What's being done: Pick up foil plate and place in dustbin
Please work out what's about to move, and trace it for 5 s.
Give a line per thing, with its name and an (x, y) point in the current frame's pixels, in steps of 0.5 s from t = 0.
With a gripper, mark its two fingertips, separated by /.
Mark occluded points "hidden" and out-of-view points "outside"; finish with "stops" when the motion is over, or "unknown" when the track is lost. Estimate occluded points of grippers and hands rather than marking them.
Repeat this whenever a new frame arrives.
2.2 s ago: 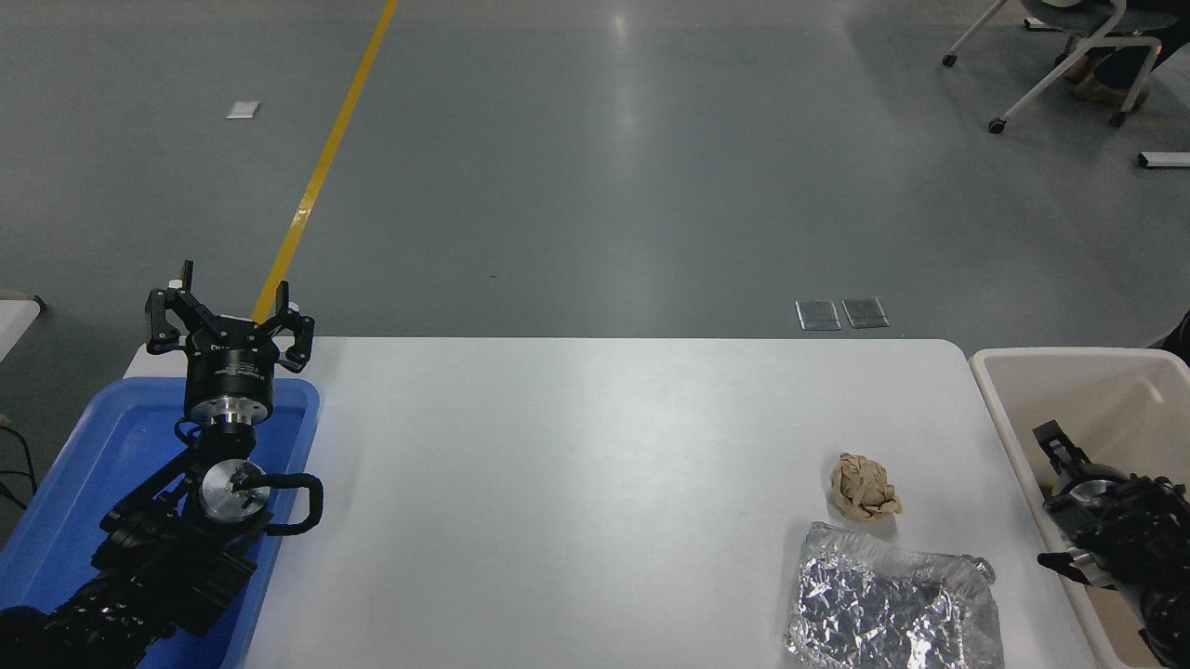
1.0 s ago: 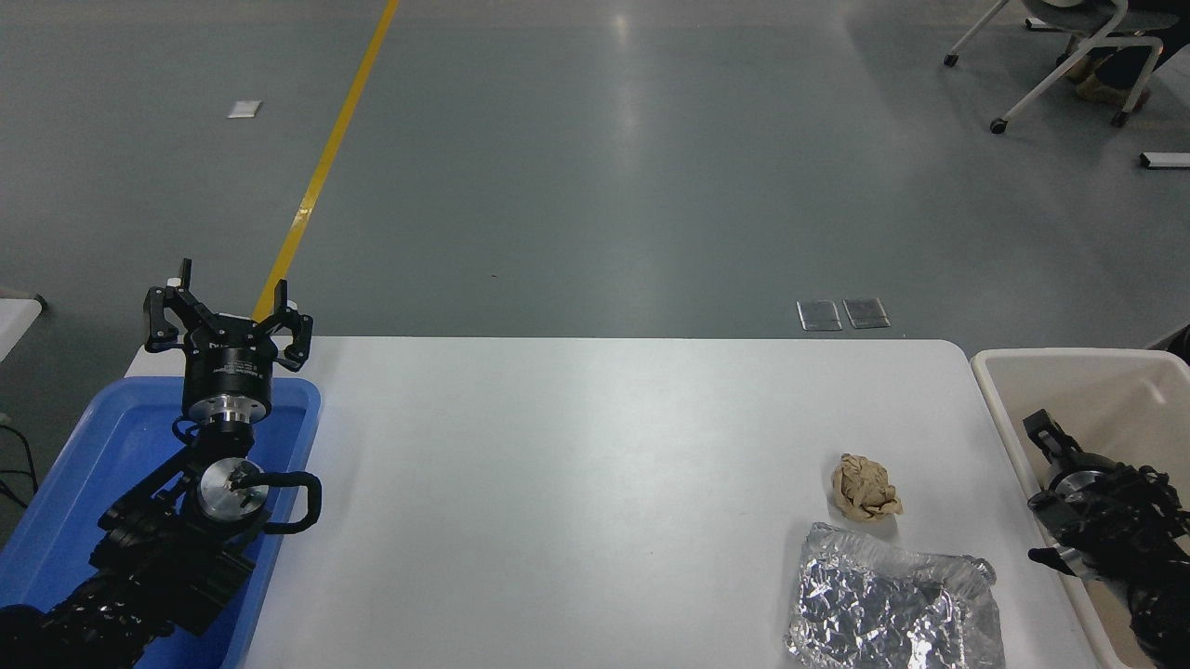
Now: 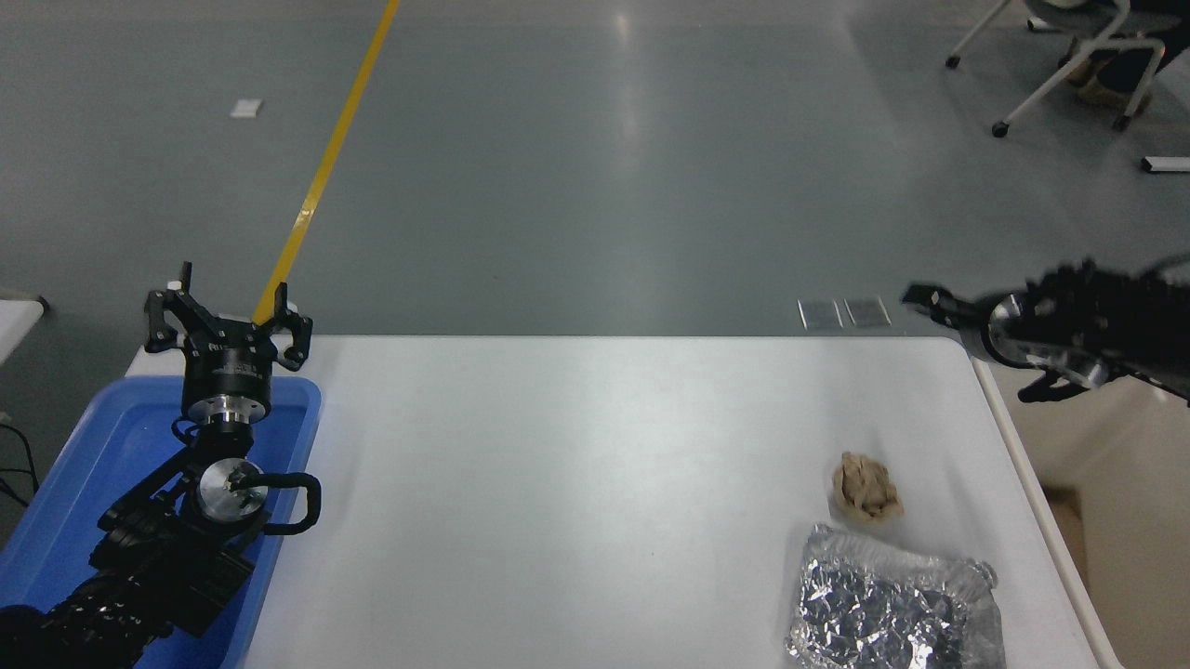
crumpled foil tray: (892, 608) (892, 608) (892, 608) (892, 608) (892, 608) (892, 608) (892, 608) (892, 608) (892, 608) (900, 601) (909, 566)
robot's right gripper: (912, 307)/(980, 343) (870, 274)/(953, 306) (895, 286)/(992, 317) (926, 320)/(1028, 347) (963, 398)/(1054, 438) (1027, 526)/(1124, 577) (1014, 616)/outside (966, 635)/outside (960, 626)/(1032, 655) (988, 647)/(988, 647) (999, 632)/(999, 632)

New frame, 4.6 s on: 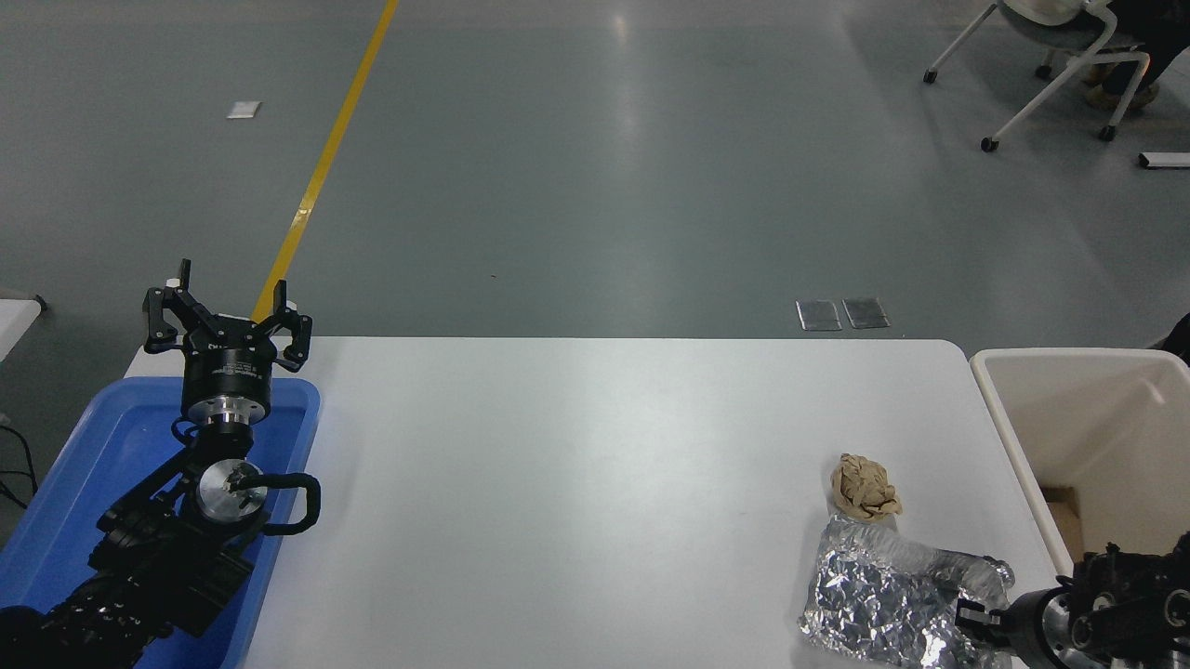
crumpled foil tray: (904, 598) (910, 556) (913, 453) (905, 327) (935, 283) (994, 297) (1046, 342) (1086, 401) (1104, 439) hidden hidden
robot's right gripper: (988, 646)/(988, 646) (1002, 621)/(1002, 621) (1012, 475)/(1012, 475) (1012, 338)/(1012, 338) (1023, 298)/(1023, 298) (1092, 355)/(1092, 355) (1125, 384)/(1125, 384) (1178, 462)/(1178, 462) (1170, 485)/outside (1152, 487)/outside (1081, 384)/(1143, 444)

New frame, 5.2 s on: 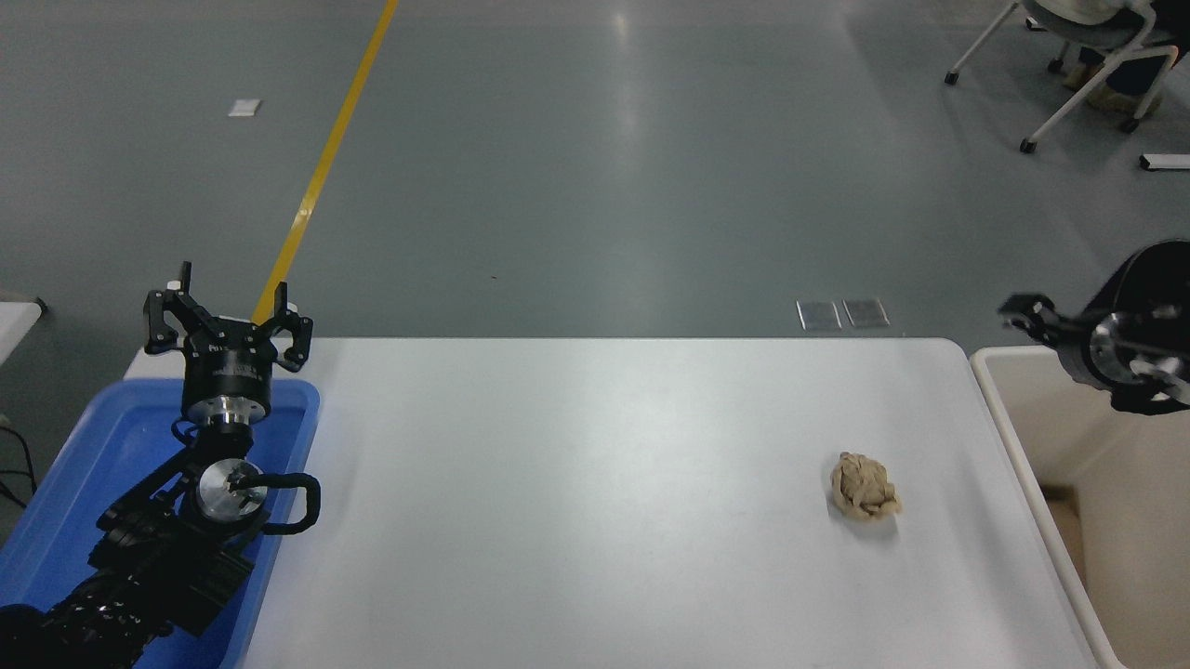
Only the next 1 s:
robot's right gripper: (1021, 333)/(1087, 384) (922, 312)/(1003, 349) (920, 308)/(1010, 350)

